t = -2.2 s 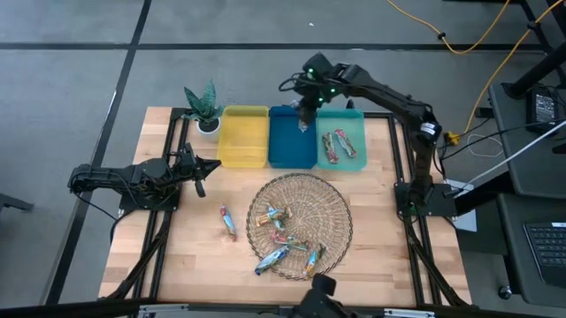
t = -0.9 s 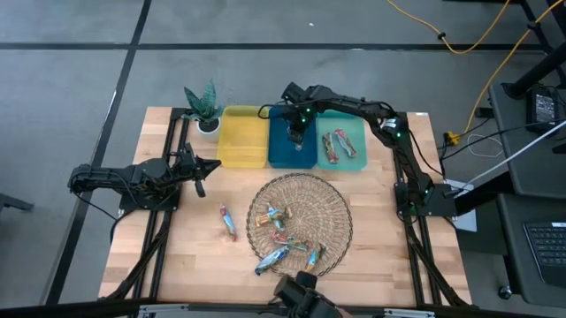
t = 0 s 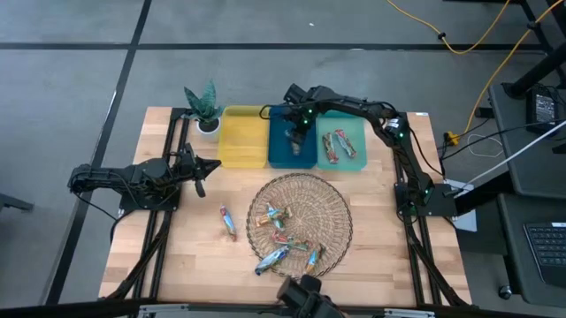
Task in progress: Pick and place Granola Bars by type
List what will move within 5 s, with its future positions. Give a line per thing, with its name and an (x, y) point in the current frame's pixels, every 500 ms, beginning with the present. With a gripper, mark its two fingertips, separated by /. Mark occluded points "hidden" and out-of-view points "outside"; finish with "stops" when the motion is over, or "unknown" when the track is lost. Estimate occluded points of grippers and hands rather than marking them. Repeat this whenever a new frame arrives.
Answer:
robot's right gripper: (295, 139)/(297, 133) (294, 130)/(297, 123) (301, 139)/(304, 133) (308, 158)/(310, 151) (321, 210)/(320, 201) (326, 210)/(326, 201) (329, 206)/(328, 196) (322, 214)/(319, 205) (316, 233)/(311, 225) (297, 245)/(294, 230) (297, 252)/(299, 234)

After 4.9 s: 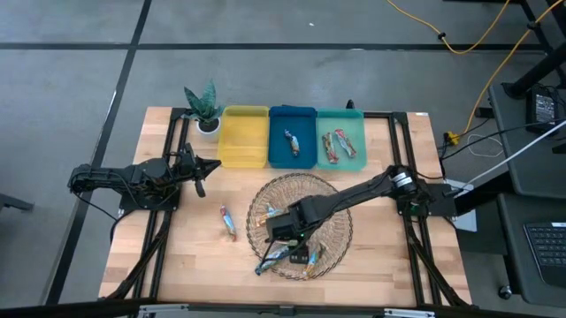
pink-wrapped granola bar: (291, 241) (291, 241) (291, 241) hidden hidden (312, 181) (323, 156) (340, 118) (352, 72) (347, 94) (348, 111)
robot's right gripper: (296, 252)/(297, 234) (291, 247)/(295, 229) (292, 247)/(296, 230) (295, 242)/(298, 232) (308, 232)/(308, 230) (311, 204)/(312, 202) (324, 160)/(325, 158) (336, 122)/(337, 120) (346, 78)/(347, 76) (339, 98)/(340, 96) (345, 116)/(346, 114)

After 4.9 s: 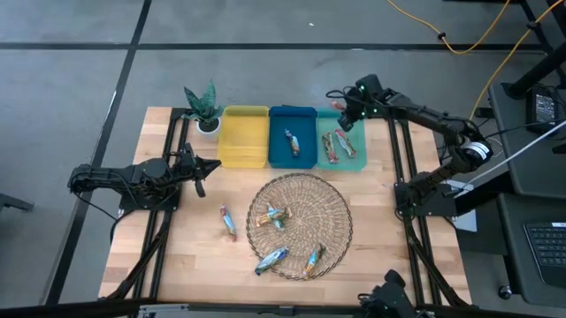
pink-wrapped granola bar: (348, 109) (348, 118) (346, 121) (344, 124) stops
robot's left gripper: (221, 162)/(221, 162) (221, 162)/(221, 162) (221, 162)/(221, 162) (221, 162)/(221, 162) (221, 162)/(221, 162) (221, 162)/(221, 162) (221, 162)/(221, 162) (222, 163)/(222, 163) (224, 176)/(224, 176) (218, 172)/(218, 172) (228, 202)/(228, 202)
robot's right gripper: (343, 113)/(344, 112) (345, 123)/(346, 123) (346, 130)/(347, 129) (344, 131)/(346, 129) (338, 119)/(343, 116) (333, 116)/(337, 110) (331, 138)/(334, 131) (327, 152)/(330, 144) (316, 166)/(319, 157) (317, 171)/(319, 161) (331, 165)/(333, 154)

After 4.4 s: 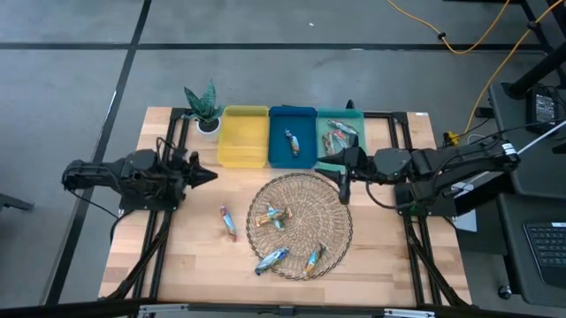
pink-wrapped granola bar: (228, 223) (228, 223) (228, 223) (228, 223) (228, 223) hidden hidden hidden (266, 178) (275, 155) (278, 138)
robot's left gripper: (218, 176)/(218, 176) (228, 193)/(228, 193) (221, 225)/(222, 228) (225, 226)/(232, 237) (225, 220)/(237, 227) (226, 219)/(232, 223) (228, 220)/(231, 222) (243, 217)/(245, 218) (259, 195)/(261, 197) (271, 166)/(273, 169) (272, 144)/(274, 146)
robot's right gripper: (316, 170)/(318, 161) (328, 166)/(329, 155) (342, 158)/(344, 148) (343, 164)/(344, 154) (343, 168)/(343, 158) (343, 169)/(343, 158) (343, 170)/(344, 159) (344, 170)/(344, 160) (342, 163)/(342, 153) (332, 160)/(334, 141) (309, 154)/(309, 134)

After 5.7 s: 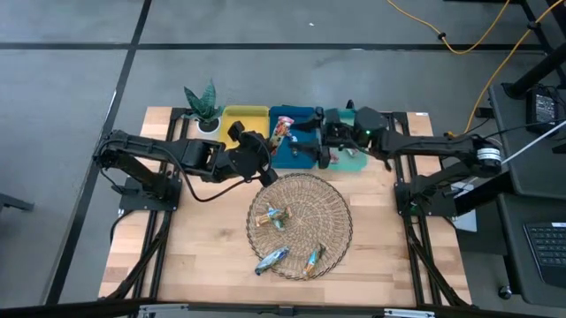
pink-wrapped granola bar: (279, 135) (280, 136) (281, 138) (285, 137) (307, 136) (347, 142) (364, 145) (362, 146) (352, 146) (344, 147) (341, 148)
robot's left gripper: (273, 142)/(275, 144) (274, 142)/(276, 145) (275, 144)/(276, 147) (272, 151)/(276, 161) (261, 150)/(268, 161) stops
robot's right gripper: (290, 144)/(289, 127) (277, 141)/(275, 125) (276, 133)/(276, 130) (278, 130)/(278, 128) (300, 130)/(300, 129) (341, 137)/(342, 135) (355, 146)/(356, 145) (359, 124)/(360, 123) (343, 133)/(344, 132) (340, 146)/(340, 145) (338, 149)/(338, 148)

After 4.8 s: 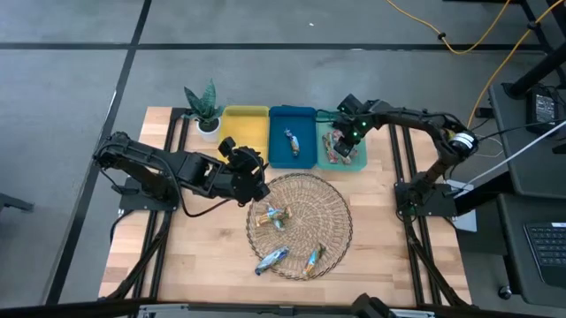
robot's left gripper: (261, 154)/(268, 163) (261, 154)/(268, 163) (260, 151)/(267, 161) (258, 146)/(264, 154) (258, 147)/(265, 156) (259, 147)/(265, 156) (259, 153)/(265, 161) (260, 158)/(266, 166) (261, 167)/(267, 175) (260, 177)/(264, 185) (262, 203)/(265, 211)
robot's right gripper: (339, 149)/(340, 148) (337, 143)/(340, 140) (322, 133)/(326, 126) (324, 189)/(320, 177) (364, 183)/(361, 176) (371, 186)/(371, 185) (358, 188)/(358, 188) stops

